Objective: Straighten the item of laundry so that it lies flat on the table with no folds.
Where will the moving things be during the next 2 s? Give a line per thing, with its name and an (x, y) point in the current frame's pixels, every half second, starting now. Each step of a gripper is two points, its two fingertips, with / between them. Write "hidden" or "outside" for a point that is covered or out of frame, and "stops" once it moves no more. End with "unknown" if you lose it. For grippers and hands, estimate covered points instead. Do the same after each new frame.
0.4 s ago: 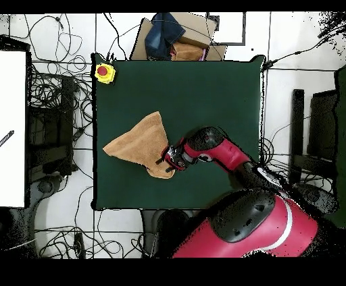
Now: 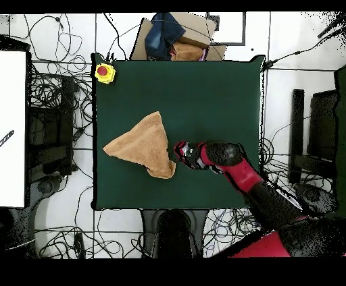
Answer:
gripper: (172, 150)/(177, 156) (181, 152)/(186, 158) (169, 155)/(175, 160) (167, 154)/(175, 158) (171, 156)/(179, 158)

